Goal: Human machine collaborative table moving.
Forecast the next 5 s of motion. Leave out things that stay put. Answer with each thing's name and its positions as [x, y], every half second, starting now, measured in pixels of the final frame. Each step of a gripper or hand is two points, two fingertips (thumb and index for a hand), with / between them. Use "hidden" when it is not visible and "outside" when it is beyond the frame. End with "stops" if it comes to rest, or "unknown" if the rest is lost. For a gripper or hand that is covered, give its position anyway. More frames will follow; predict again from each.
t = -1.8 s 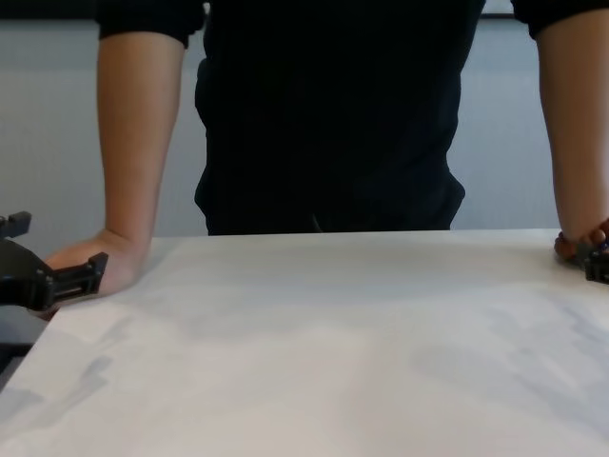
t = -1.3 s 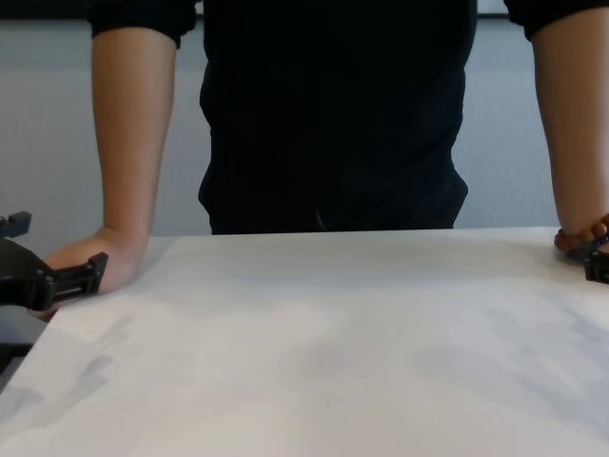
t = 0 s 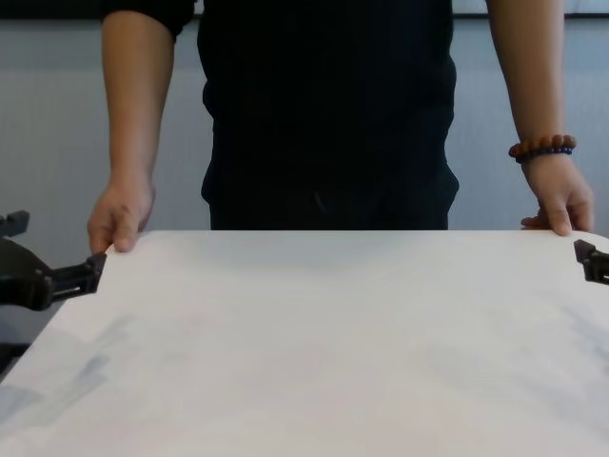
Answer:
left gripper: [26, 219]/[103, 257] outside outside outside outside outside outside outside [37, 441]/[62, 455] [69, 436]/[84, 455] [107, 442]/[112, 455]
right gripper: [607, 212]/[578, 244] [607, 263]/[591, 297] [607, 314]/[604, 349] outside outside outside outside outside outside outside outside
hand on the left: [123, 248]/[98, 252] [123, 248]/[98, 254] [124, 249]/[99, 256] [129, 247]/[106, 253] [138, 244]/[114, 251] [136, 245]/[112, 252] [131, 247]/[107, 255] [127, 250]/[102, 258] [124, 252]/[99, 260] stops
hand on the right: [564, 231]/[585, 229] [558, 231]/[575, 230] [551, 231]/[564, 230] [591, 236]/[600, 237] [604, 251]/[607, 250] [598, 251]/[607, 252] [591, 248]/[607, 250] [583, 244]/[607, 249] [579, 243]/[607, 248] stops

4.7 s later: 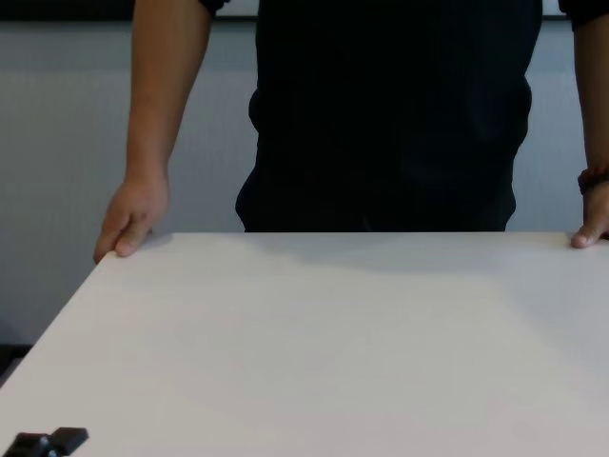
left gripper: [86, 433]/[95, 455] [121, 448]/[124, 455] [109, 425]/[119, 455] [105, 412]/[116, 455] [95, 397]/[111, 455] [96, 389]/[111, 455] stops
hand on the left: [123, 252]/[98, 262] [121, 252]/[95, 262] [120, 252]/[95, 262] [120, 251]/[95, 261] [120, 251]/[95, 261] [117, 253]/[92, 262] [111, 254]/[94, 258] [104, 255]/[96, 254] stops
hand on the right: [578, 243]/[607, 248] [576, 242]/[607, 247] [575, 242]/[607, 247] [575, 244]/[607, 248] [575, 244]/[607, 248] [570, 243]/[607, 246] [564, 241]/[607, 245] [559, 238]/[607, 244] stops

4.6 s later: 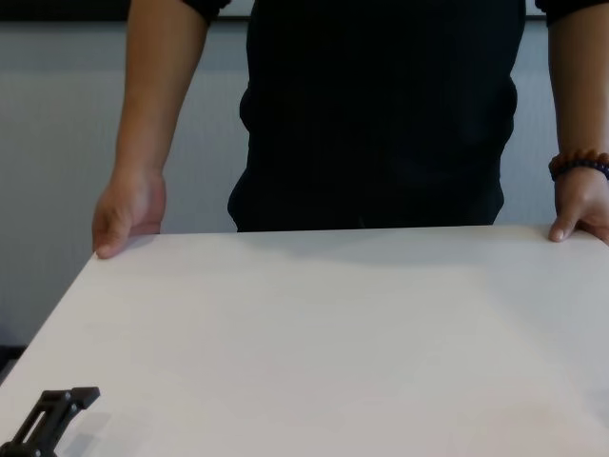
white table: [322, 348] [322, 348] [322, 348] [322, 348] [322, 348] [322, 348] [322, 348] [322, 348] [322, 348] [320, 345] [322, 317]
left gripper: [97, 391]/[111, 455] [97, 391]/[111, 455] [98, 392]/[111, 455] [99, 393]/[111, 455] [103, 403]/[112, 455] [106, 416]/[112, 455] [108, 425]/[112, 455] [108, 425]/[112, 455] [108, 425]/[112, 455] [95, 419]/[100, 455] [98, 383]/[103, 425]
hand on the left: [102, 254]/[95, 252] [103, 254]/[96, 252] [104, 254]/[97, 252] [104, 254]/[97, 252] [104, 254]/[97, 252] [104, 255]/[99, 252] [103, 254]/[103, 252] [96, 250]/[115, 252] [97, 252]/[116, 252] [93, 248]/[113, 249] [100, 225]/[117, 226]
hand on the right: [556, 237]/[607, 244] [557, 237]/[607, 244] [558, 237]/[607, 244] [558, 237]/[607, 244] [558, 237]/[607, 244] [577, 243]/[607, 245] [597, 251]/[607, 250] [607, 264]/[607, 265] [607, 277]/[607, 281] [607, 278]/[607, 283] outside

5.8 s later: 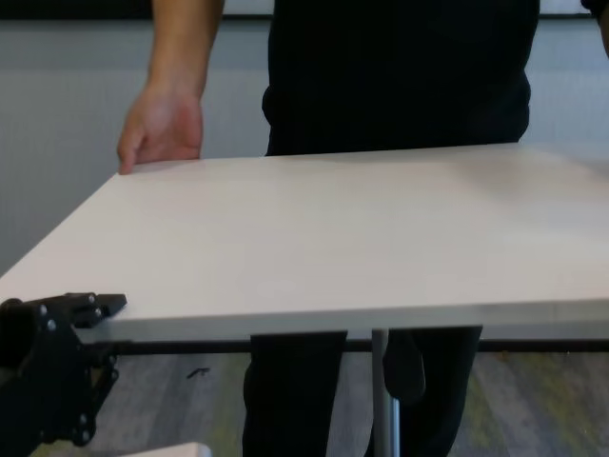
white table: [329, 248] [322, 240] [319, 229] [326, 222] [335, 222] [345, 223] [352, 227] [359, 231] [363, 236] [361, 242] [358, 248]
left gripper: [125, 300]/[126, 341] [132, 277]/[131, 318] [142, 259]/[140, 298] [159, 251]/[157, 289] [178, 248]/[176, 284] [197, 244]/[194, 280] [209, 248]/[206, 283] [219, 254]/[216, 288] [227, 261]/[225, 293] [231, 270]/[229, 302] [235, 278]/[233, 310]
right gripper: outside outside [578, 236]/[580, 279] [560, 225]/[562, 267] [553, 229]/[555, 269] [547, 233]/[548, 272] [543, 239]/[545, 277] [539, 245]/[541, 283] [536, 253]/[538, 290] [531, 263]/[532, 300] [525, 274]/[527, 311]
hand on the left: [125, 171]/[128, 172] [109, 161]/[115, 164] [102, 154]/[109, 158] [110, 153]/[117, 156] [124, 154]/[129, 157] [137, 154]/[141, 158] [146, 160]/[150, 163] [154, 166]/[159, 169] [161, 172]/[165, 175] [159, 175]/[161, 177] [158, 177]/[158, 179]
hand on the right: outside outside [607, 182]/[607, 187] [607, 174]/[607, 180] [607, 181]/[607, 187] [607, 188]/[607, 194] [607, 194]/[607, 200] [607, 199]/[607, 206] [607, 205]/[607, 213] [604, 213]/[607, 222] [600, 220]/[607, 230]

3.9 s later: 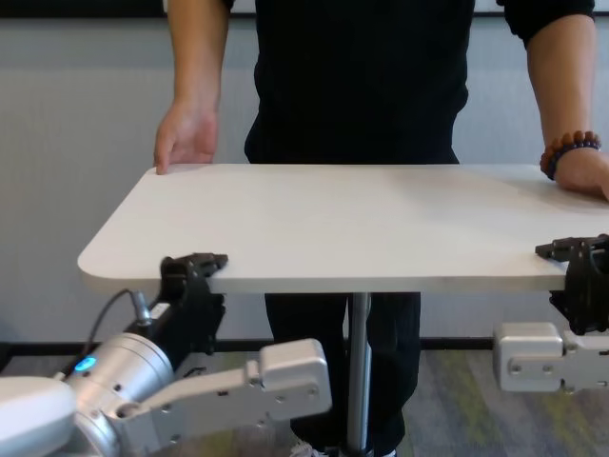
white table: [364, 235] [361, 241] [359, 247] [357, 251] [357, 251] [357, 250] [357, 250] [357, 250] [356, 251] [346, 253] [338, 254]
left gripper: [226, 259]/[224, 291] [231, 268]/[228, 300] [235, 277]/[232, 308] [238, 283]/[237, 315] [240, 282]/[238, 315] [240, 281]/[238, 314] [240, 281]/[238, 314] [239, 275]/[238, 314] [236, 260]/[241, 315] [230, 249]/[239, 320] [212, 256]/[219, 337]
right gripper: [537, 250]/[539, 288] [532, 261]/[533, 298] [526, 272]/[528, 309] [523, 282]/[524, 318] [524, 284]/[525, 319] [524, 284]/[525, 319] [524, 284]/[525, 319] [524, 283]/[523, 324] [524, 282]/[521, 339] [521, 281]/[521, 355] [522, 284]/[523, 363]
hand on the left: [161, 171]/[166, 174] [159, 174]/[162, 176] [158, 177]/[159, 178] [157, 178]/[156, 179] [157, 176]/[156, 177] [158, 175]/[156, 176] [158, 174]/[156, 175] [159, 174]/[157, 175] [157, 179]/[157, 180] [145, 187]/[149, 188] [139, 190]/[141, 191]
hand on the right: [607, 204]/[607, 211] [605, 211]/[607, 220] [601, 219]/[607, 228] [598, 226]/[607, 236] [599, 232]/[607, 239] [599, 235]/[607, 240] [599, 237]/[607, 241] [599, 237]/[607, 241] [594, 233]/[607, 239] [580, 227]/[599, 233] [571, 224]/[591, 228]

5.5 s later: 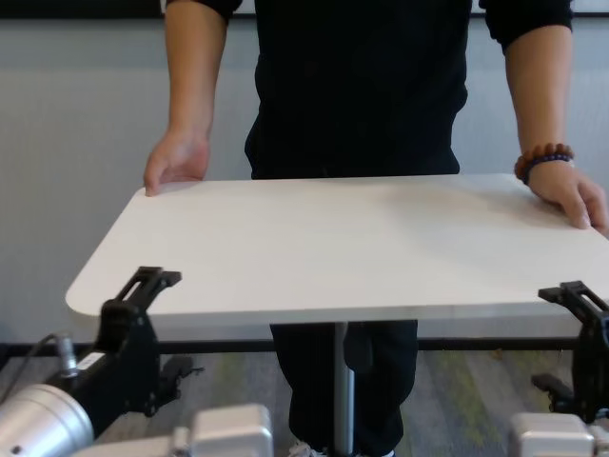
white table: [348, 259] [349, 263] [350, 265] [350, 265] [349, 270] [345, 278] [334, 295] [323, 321] [321, 347] stops
left gripper: [180, 277]/[190, 363] [133, 245]/[182, 320] [104, 214]/[178, 287] [108, 194]/[188, 277] [118, 144]/[206, 234] [119, 31]/[213, 126] [135, 31]/[227, 126] [146, 47]/[235, 141] [144, 42]/[233, 136] stops
right gripper: [540, 293]/[533, 380] [559, 247]/[515, 330] [554, 210]/[487, 293] [515, 191]/[442, 278] [484, 151]/[408, 244] [465, 72]/[393, 176] [461, 60]/[392, 167] stops
hand on the left: [151, 193]/[151, 194] [155, 195]/[138, 199] [150, 204]/[127, 209] [138, 216]/[121, 221] [137, 218]/[119, 223] [131, 221]/[113, 226] [111, 233]/[94, 237] [87, 256]/[69, 260] [73, 287]/[51, 290] stops
hand on the right: [582, 226]/[602, 232] [588, 232]/[607, 233] [587, 237]/[607, 235] [580, 238]/[604, 238] [585, 244]/[605, 244] [598, 256]/[607, 254] [604, 270]/[607, 268] [607, 292]/[607, 289] [607, 321]/[607, 318] stops

